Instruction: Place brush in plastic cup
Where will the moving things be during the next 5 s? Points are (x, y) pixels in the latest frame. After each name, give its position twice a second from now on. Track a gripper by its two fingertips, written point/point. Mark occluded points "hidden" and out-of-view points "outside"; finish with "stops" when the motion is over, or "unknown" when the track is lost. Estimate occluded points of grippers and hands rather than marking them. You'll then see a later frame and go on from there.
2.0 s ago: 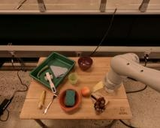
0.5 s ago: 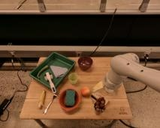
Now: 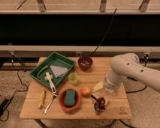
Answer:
robot's right gripper: (113, 96)/(94, 95) (113, 96)/(94, 95) (110, 93)/(90, 91) (98, 86)/(80, 81) (88, 88)/(70, 82) (81, 89)/(63, 84) (78, 91)/(61, 87) (80, 93)/(63, 89) (79, 93)/(62, 90) (79, 93)/(62, 90) (78, 94)/(60, 92)

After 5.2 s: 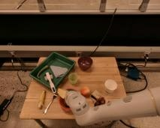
robot's right gripper: (76, 94)/(59, 92) (66, 91)/(49, 91) (63, 92)/(45, 92) (61, 92)/(43, 92) (57, 92)/(42, 91) (52, 92)/(46, 92) (51, 92)/(49, 92) (52, 91)/(50, 90) (54, 87)/(51, 87) (56, 85)/(54, 84) (59, 86)/(57, 85)

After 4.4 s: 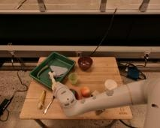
robot's right gripper: (56, 85)/(54, 85) (59, 85)/(57, 84) (55, 90)/(53, 89) (57, 92)/(49, 90) (61, 93)/(45, 90) (61, 93)/(45, 89) (60, 94)/(44, 90) (58, 93)/(41, 89) (54, 93)/(42, 90) (49, 93)/(46, 92) (49, 93)/(48, 92)

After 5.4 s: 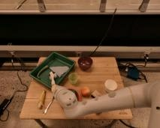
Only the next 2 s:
white dish brush: (53, 81) (54, 83) (55, 84) (56, 85) (58, 85)
robot's right gripper: (55, 88)/(54, 88) (58, 82)/(57, 81) (58, 86)/(57, 86) (60, 89)/(59, 89) (66, 87)/(65, 87)

